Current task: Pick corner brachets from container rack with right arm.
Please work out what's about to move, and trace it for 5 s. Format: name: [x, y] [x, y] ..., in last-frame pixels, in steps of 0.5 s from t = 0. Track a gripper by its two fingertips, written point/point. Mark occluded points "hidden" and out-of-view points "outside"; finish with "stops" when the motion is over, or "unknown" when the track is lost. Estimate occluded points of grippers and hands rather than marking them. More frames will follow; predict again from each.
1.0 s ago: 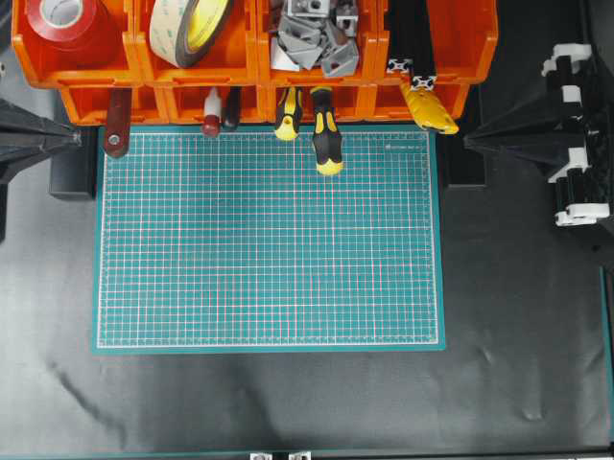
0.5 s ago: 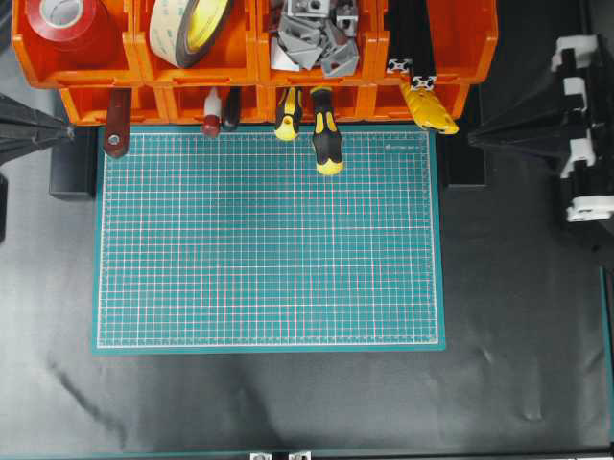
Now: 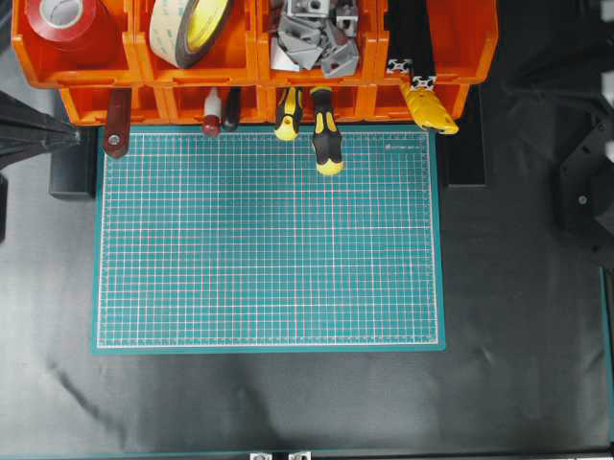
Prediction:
small metal corner bracket: [310, 7] [310, 7] [310, 7] [307, 7] [301, 7] [304, 8] [318, 13] [331, 19] [379, 108] [398, 214] hidden
robot's left gripper: [96, 134]/[96, 142] [95, 132]/[95, 140] [92, 131]/[92, 138] [90, 129]/[90, 137] [90, 128]/[90, 135] [83, 125]/[82, 132] [78, 121]/[78, 129] [74, 117]/[74, 125] [65, 113]/[65, 121] [52, 109]/[52, 117] [45, 107]/[45, 115]
robot's right gripper: [520, 79]/[520, 65] [399, 15]/outside [324, 44]/outside [300, 27]/outside [291, 24]/outside [291, 16]/outside outside outside [357, 168]/[356, 122] [428, 251]/[419, 211] [340, 317]/[328, 288]

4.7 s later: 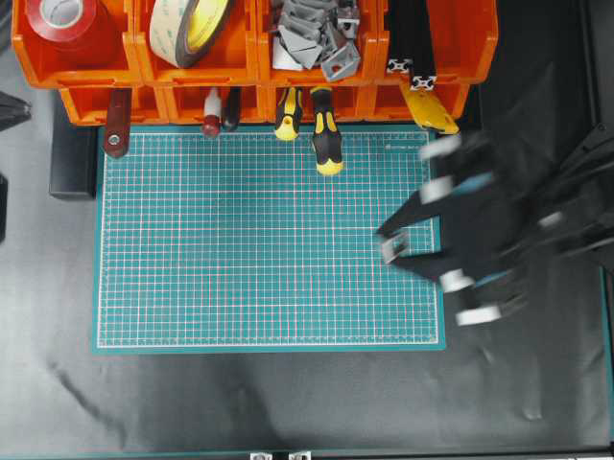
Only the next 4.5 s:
small metal corner bracket: [393, 247] hidden hidden hidden [266, 289] stops
robot's left gripper: [47, 107]/[46, 115] [46, 108]/[45, 116] [45, 108]/[44, 116] [39, 116]/[38, 124] [40, 120]/[39, 128] [37, 133]/[36, 141] [27, 130]/[26, 138] stops
robot's right gripper: [397, 284]/[387, 248] [312, 322]/[299, 296] [287, 302]/[275, 277] [288, 315]/[262, 254] [329, 337]/[305, 266] [477, 297]/[450, 205] [597, 221]/[575, 126] [600, 200]/[584, 107] [600, 196]/[586, 103] unknown

